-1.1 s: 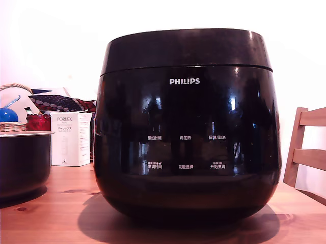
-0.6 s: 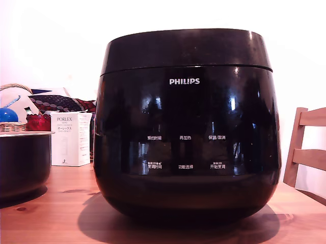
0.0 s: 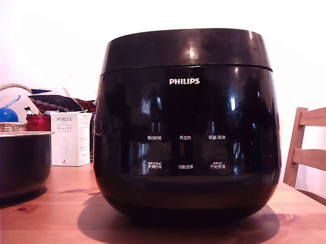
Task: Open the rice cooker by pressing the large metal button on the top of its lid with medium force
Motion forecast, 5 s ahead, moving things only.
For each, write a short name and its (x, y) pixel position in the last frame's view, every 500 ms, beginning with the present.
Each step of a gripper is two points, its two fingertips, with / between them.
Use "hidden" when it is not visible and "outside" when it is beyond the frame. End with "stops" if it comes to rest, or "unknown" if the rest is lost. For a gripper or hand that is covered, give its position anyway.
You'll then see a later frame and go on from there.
black robot gripper: outside outside outside outside outside (184, 13)/(182, 17) (195, 35)/(193, 37) (195, 35)/(193, 37) (197, 35)/(194, 37) (195, 37)/(192, 39) outside

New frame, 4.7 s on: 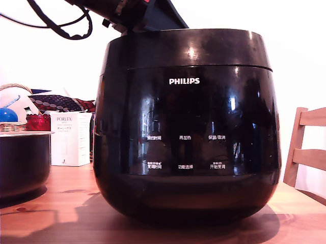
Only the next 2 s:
black rice cooker lid: (186, 50) (186, 42) (185, 35) (185, 30) (184, 26)

